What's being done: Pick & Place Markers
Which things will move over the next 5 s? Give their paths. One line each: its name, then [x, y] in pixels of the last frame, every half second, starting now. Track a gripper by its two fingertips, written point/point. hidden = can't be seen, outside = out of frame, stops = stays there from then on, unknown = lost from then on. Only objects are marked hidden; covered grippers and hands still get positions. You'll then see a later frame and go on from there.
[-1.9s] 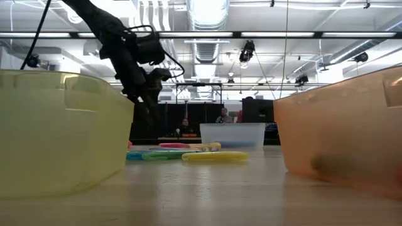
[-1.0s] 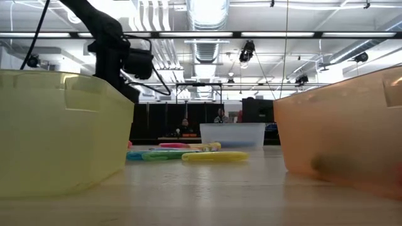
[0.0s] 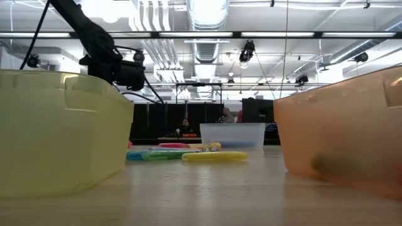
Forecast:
teal marker: hidden hidden hidden [183, 96] [214, 106] [225, 126] [228, 137] stops
robot's left gripper: [96, 144]/[101, 145] [104, 142]/[106, 142] [145, 112]/[147, 111] [182, 90]/[184, 89] [214, 101]/[216, 100] [222, 109]/[228, 105] [198, 101]/[204, 99] [161, 104]/[166, 102] [118, 116]/[121, 115] [108, 122]/[111, 123] [107, 133]/[109, 134]

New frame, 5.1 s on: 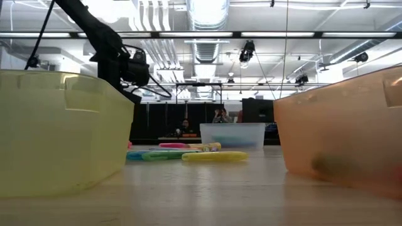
pink marker: [117, 145] [117, 145] [117, 145] [133, 133] [157, 126] [186, 122] [216, 117] [228, 130] [234, 137] stops
robot's left gripper: [106, 135]/[108, 136] [104, 141]/[107, 141] [104, 145]/[105, 146] [119, 138]/[120, 138] [160, 108]/[161, 107] [200, 97]/[202, 95] [220, 107]/[223, 105] [218, 103]/[224, 100] [194, 106]/[200, 103] [199, 104]/[205, 100] [195, 122]/[203, 119]

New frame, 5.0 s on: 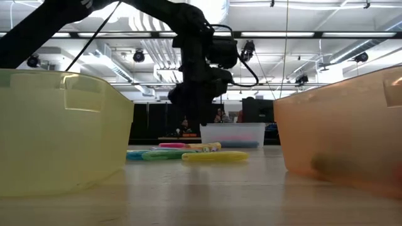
orange marker: [203, 146] [203, 146] [200, 146] [197, 146] [199, 136] [208, 120] [218, 106] [223, 108] [227, 116] [231, 135] [231, 135]
robot's left gripper: [195, 122]/[203, 119] [203, 129]/[211, 126] [199, 144]/[207, 142] [194, 149]/[200, 148] [201, 134]/[204, 133] [213, 109]/[216, 108] [220, 98]/[222, 97] [224, 102]/[225, 102] [224, 101]/[228, 100] [213, 99]/[218, 97] [191, 91]/[198, 88]

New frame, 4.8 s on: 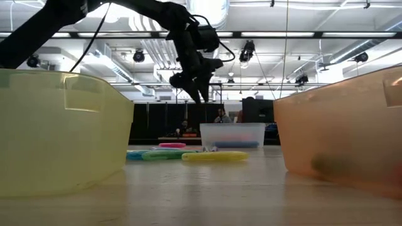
robot's left gripper: [198, 99]/[204, 96] [171, 81]/[178, 77] [124, 90]/[132, 86] [103, 103]/[112, 100] [77, 121]/[88, 119] [71, 136]/[83, 134] [66, 145]/[78, 144] [61, 153]/[72, 153] [72, 148]/[75, 148] [114, 122]/[117, 121] [172, 93]/[173, 92]

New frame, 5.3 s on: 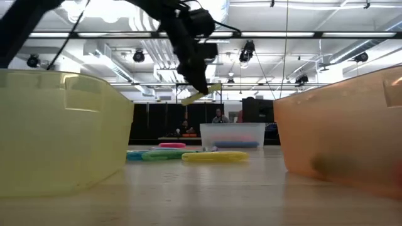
yellow marker: [201, 94] [218, 109] [225, 119] [232, 129] [238, 137] stops
robot's left gripper: [203, 89]/[204, 89] [220, 102]/[221, 102] [226, 99]/[229, 100] [221, 98]/[225, 98] [207, 78]/[212, 75] [174, 51]/[179, 45] [150, 30]/[155, 19] [134, 1]/outside outside outside outside
robot's right gripper: outside outside outside outside outside outside outside [217, 46]/[220, 49] [209, 112]/[223, 119] [204, 136]/[216, 139] [215, 148]/[225, 150]

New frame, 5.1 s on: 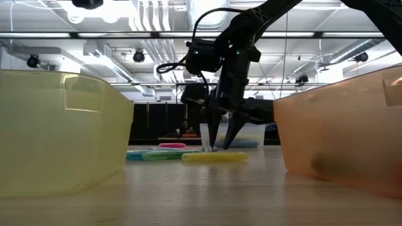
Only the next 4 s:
purple hair clip: [214, 149] [222, 149] [223, 149] [220, 149] [223, 149] [225, 150] [227, 150] [220, 144] [178, 99]
robot's right gripper: [213, 148]/[224, 151] [215, 152]/[224, 154] [218, 150]/[219, 150] [202, 124]/[202, 124] [212, 134]/[225, 137] [218, 148]/[228, 149] [220, 156]/[227, 156] [219, 153]/[221, 153] [178, 109]/[180, 110]

